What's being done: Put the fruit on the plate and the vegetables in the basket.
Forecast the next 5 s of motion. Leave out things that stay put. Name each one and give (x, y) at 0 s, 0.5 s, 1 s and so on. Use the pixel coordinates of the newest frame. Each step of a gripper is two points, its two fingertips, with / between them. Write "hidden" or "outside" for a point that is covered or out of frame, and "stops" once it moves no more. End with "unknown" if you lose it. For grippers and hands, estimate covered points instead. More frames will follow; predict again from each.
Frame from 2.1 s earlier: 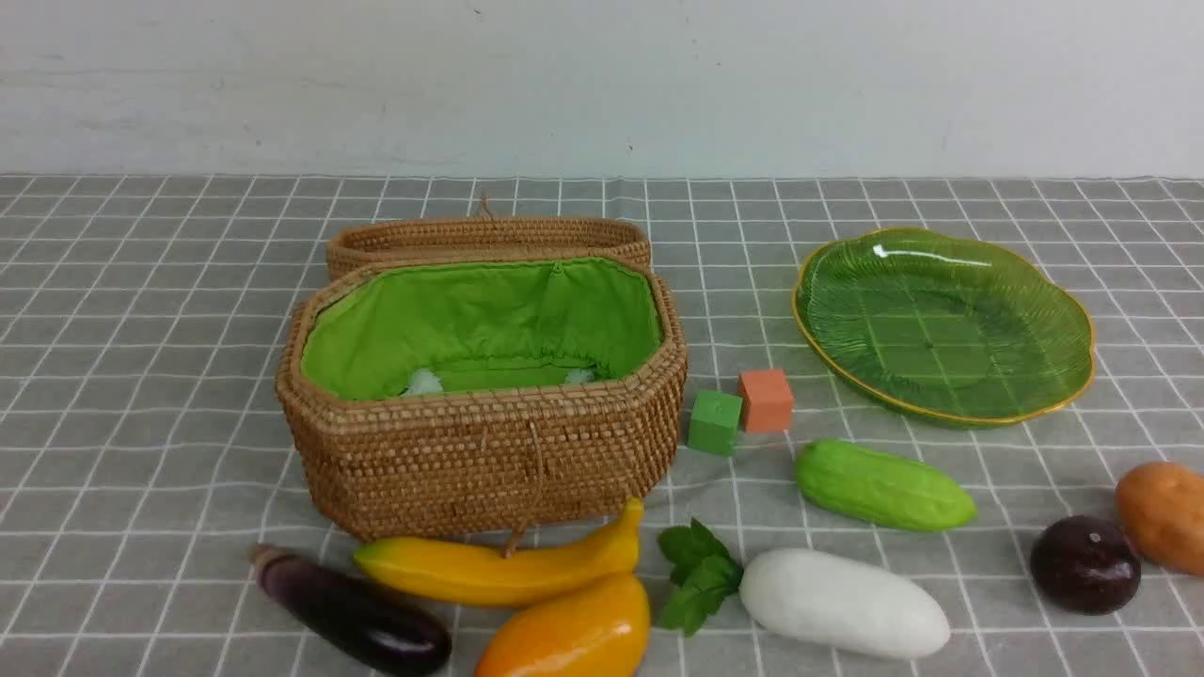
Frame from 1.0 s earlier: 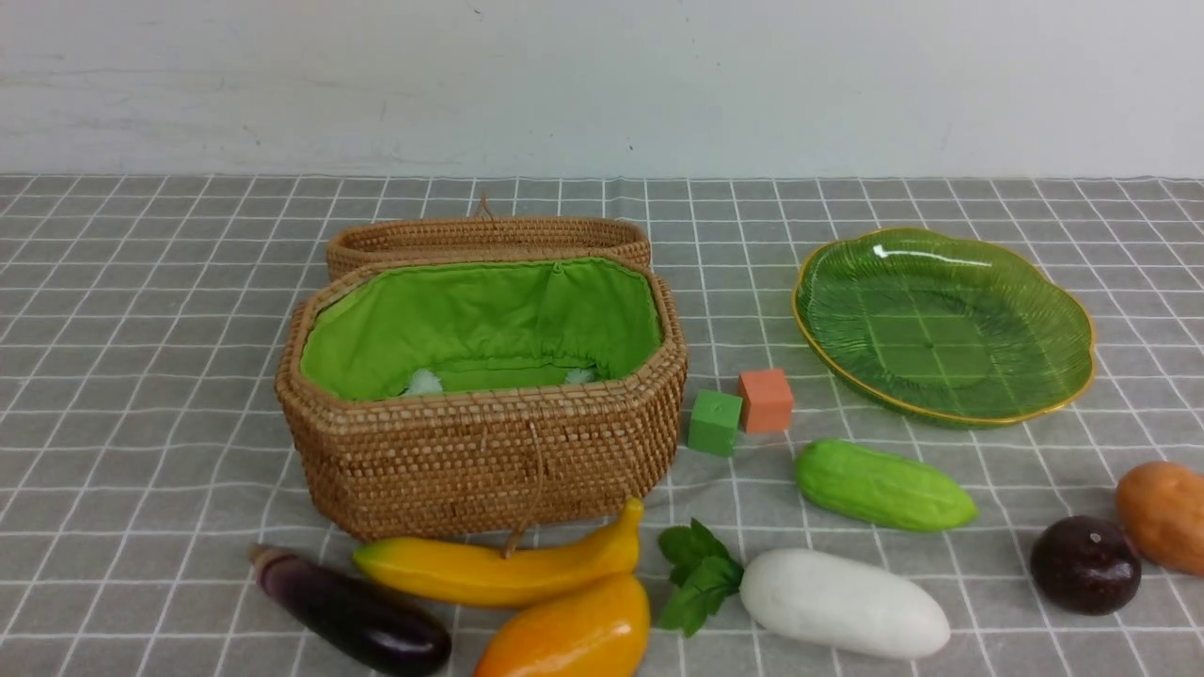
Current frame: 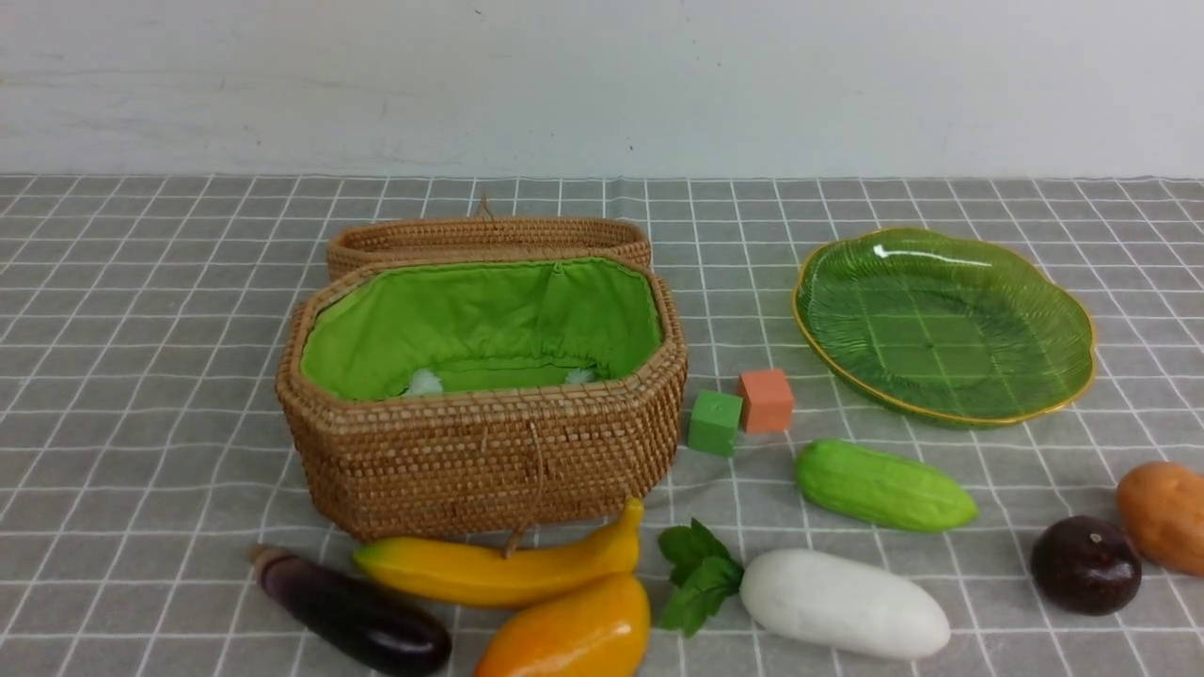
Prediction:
purple eggplant: (352, 611) (352, 611) (352, 611) (341, 625) (359, 490) (403, 249) (429, 362) hidden hidden hidden hidden
robot's left gripper: outside outside/(23, 451) (225, 602)/(289, 558) (270, 624)/(332, 577) (225, 596)/(276, 567) (319, 215)/(347, 165) (379, 277)/(433, 198) (436, 434)/(515, 465) (544, 595)/(612, 675) (535, 634)/outside (526, 645)/outside

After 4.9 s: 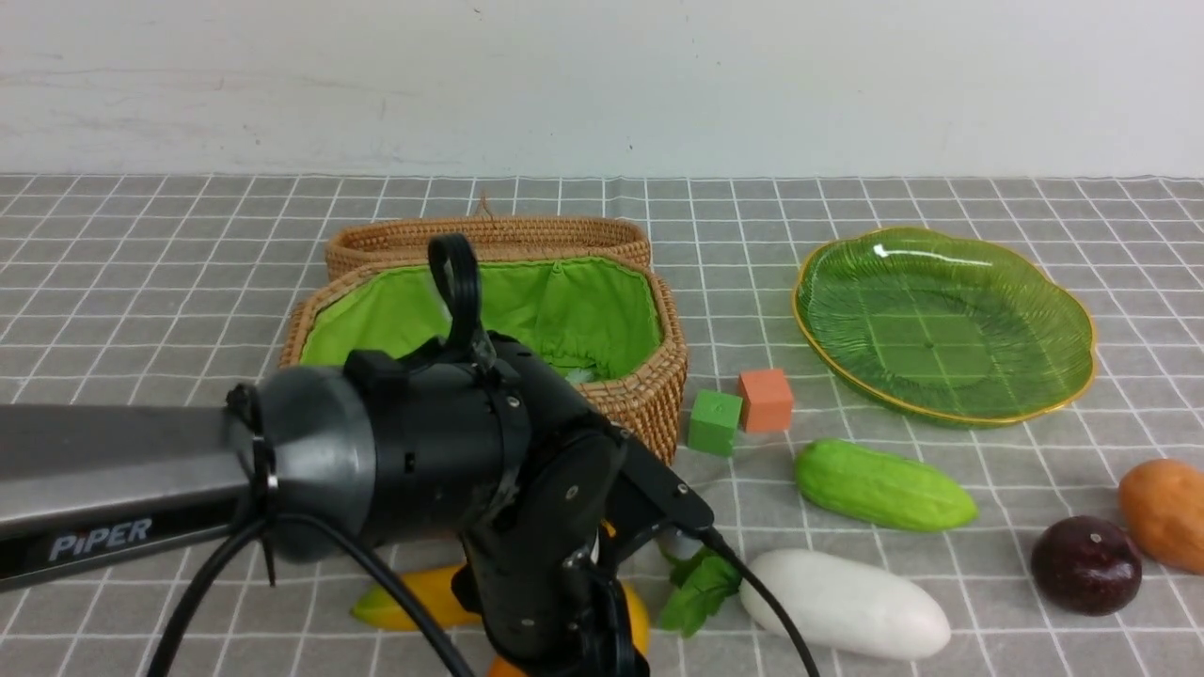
orange mango: (570, 641) (587, 617) (726, 431) (916, 197) (971, 269) (975, 267) (976, 329) (968, 329) stops
robot's left gripper: (528, 642)/outside (545, 609)/outside (680, 400)/(767, 458) (873, 185)/(969, 219) (922, 277)/(1000, 304) (923, 282)/(1002, 310) (899, 299)/(983, 335) (664, 189)/(741, 254) (351, 431)/(425, 521) (398, 557)/(464, 640) (391, 457)/(447, 516)

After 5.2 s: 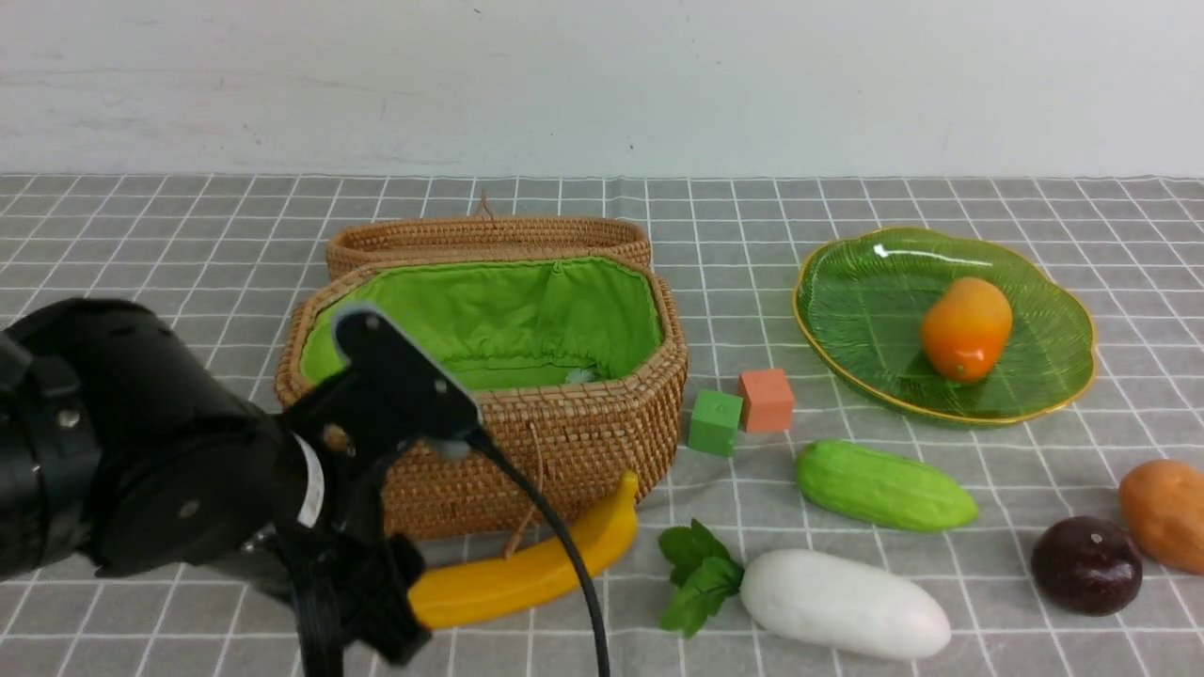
yellow banana: (512, 574) (512, 574) (512, 571) (500, 573) (492, 585) (524, 594) (557, 592) (599, 542) (640, 493) (755, 343) (885, 191)
robot's left gripper: (341, 536)/(392, 594) (412, 525)/(453, 591) (434, 531)/(478, 614) (435, 576)/(470, 632) (409, 574)/(439, 618) (406, 633)/outside (460, 658)/outside (518, 643)/outside (573, 562)/(614, 604) (658, 448)/(703, 481) (838, 272)/(885, 283)

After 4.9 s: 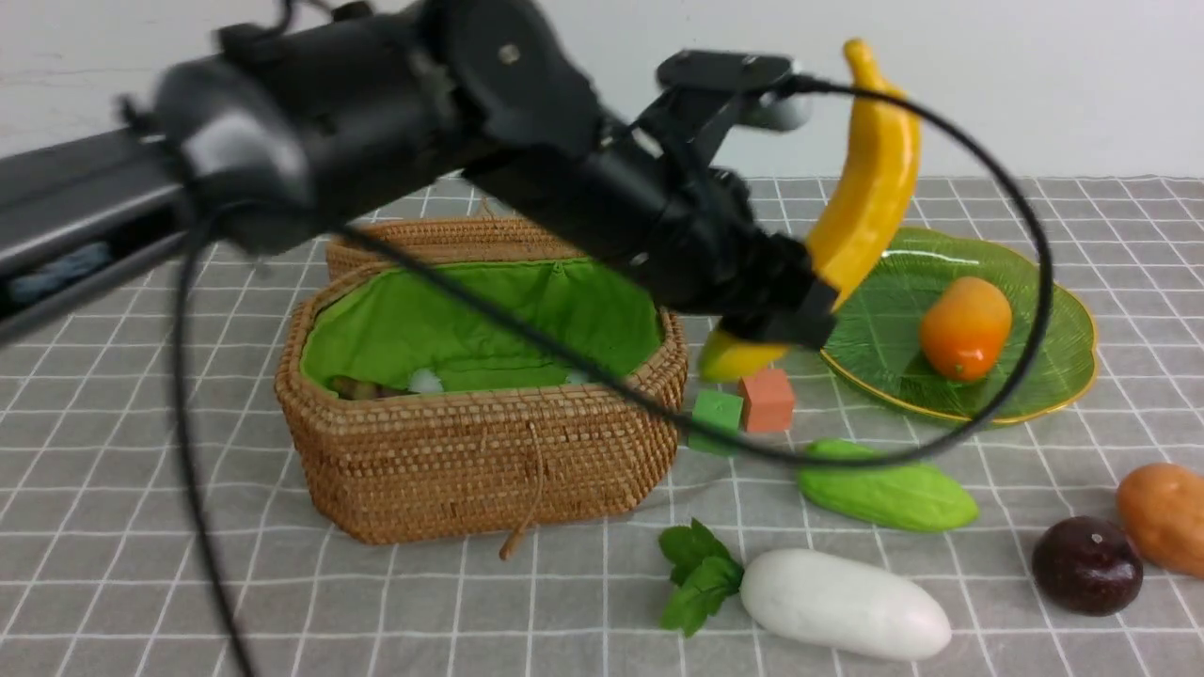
orange mango: (965, 329) (973, 329) (988, 330) (1002, 331) stops
yellow banana: (843, 226) (921, 198) (930, 260) (938, 322) (942, 339) stops
white radish with green leaves: (815, 596) (815, 596) (815, 596) (815, 596) (815, 596) (815, 596) (815, 596) (829, 599) (751, 501) (570, 263) (442, 300)
robot's left gripper: (779, 309)/(827, 327) (917, 268)/(959, 260) (890, 294)/(927, 277) (893, 340)/(952, 316) (894, 267)/(973, 275) (673, 140)/(743, 208) (804, 490)/(821, 589) (819, 557)/(838, 640) (795, 545)/(812, 626) (399, 170)/(442, 233) (357, 287)/(398, 332)

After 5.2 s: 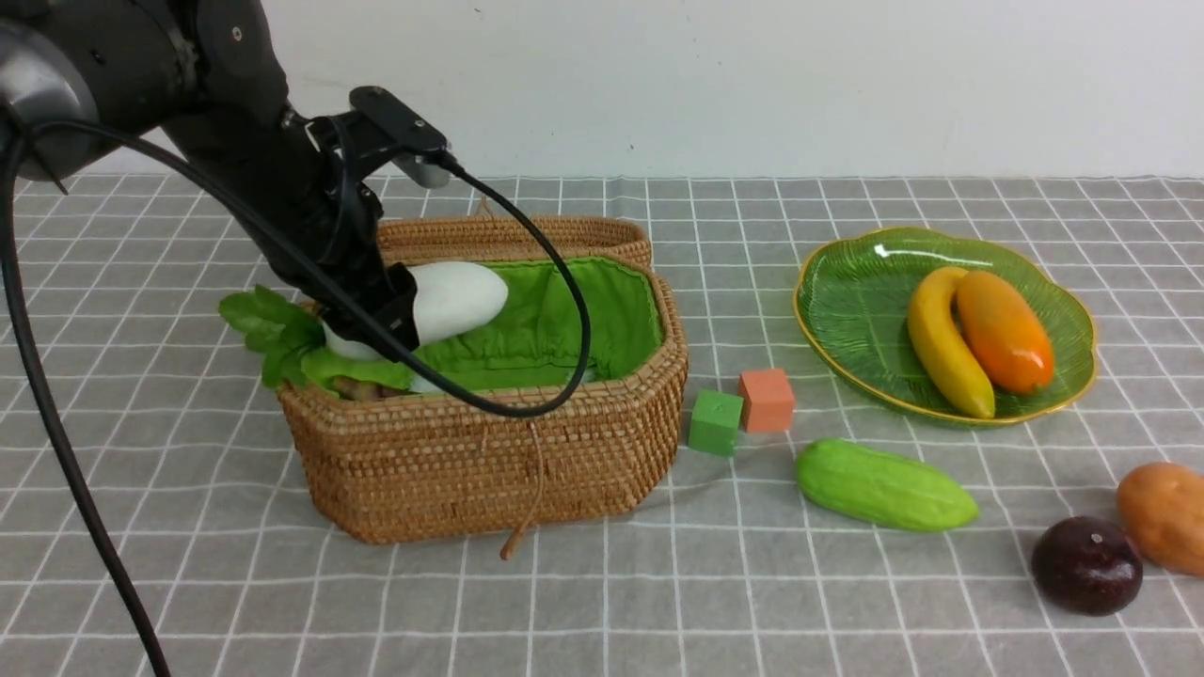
white radish with green leaves: (382, 318) (392, 328) (399, 325) (431, 359) stops
green cucumber: (884, 485) (884, 485) (884, 485) (884, 485) (884, 485) (884, 485) (884, 485) (856, 445) (786, 345) (703, 267) (570, 276)
robot's left gripper: (362, 304)/(403, 348) (373, 324)/(419, 363) (382, 321)/(430, 358) (381, 314)/(436, 356) (345, 242)/(402, 290) (718, 315)/(767, 388) (862, 399)/(884, 488) (878, 450)/(896, 532) (828, 490)/(839, 550) (536, 179)/(559, 240) (451, 286)/(480, 329)

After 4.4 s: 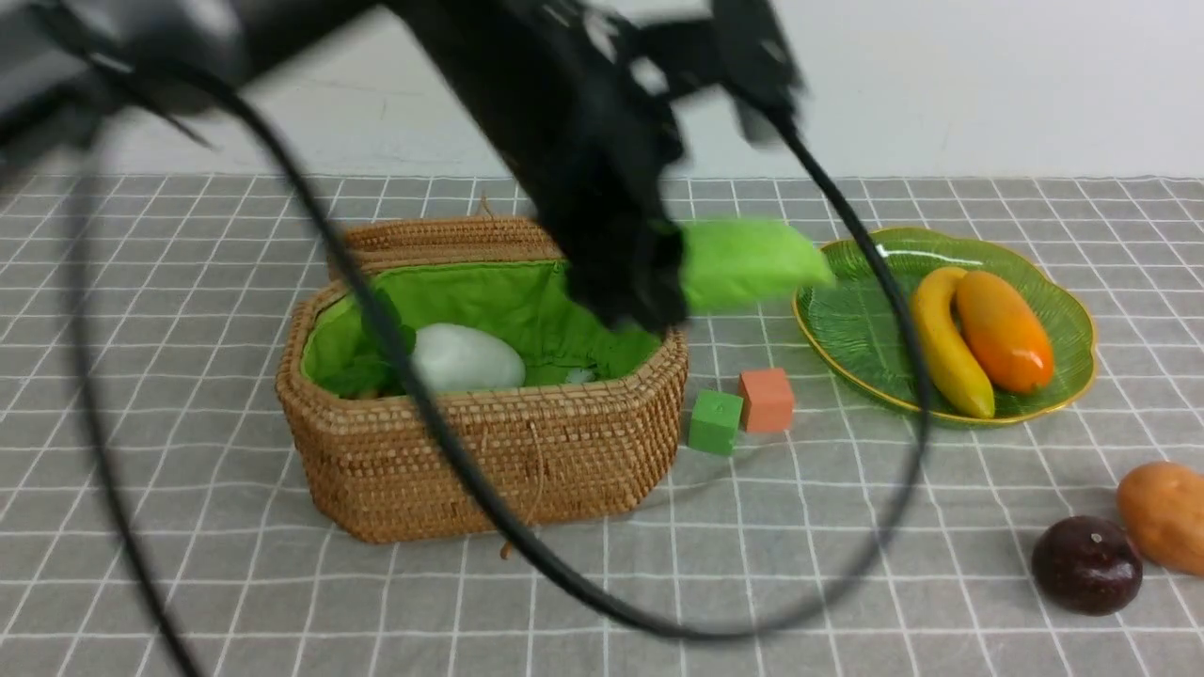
green cucumber: (730, 265) (597, 275) (525, 300) (546, 348) stops
robot's left gripper: (632, 237)/(649, 301) (439, 272)/(467, 316) (479, 283)/(526, 333) (446, 245)/(493, 288) (93, 234)/(119, 239) (27, 662)/(27, 662) (30, 657)/(30, 657) outside outside outside outside

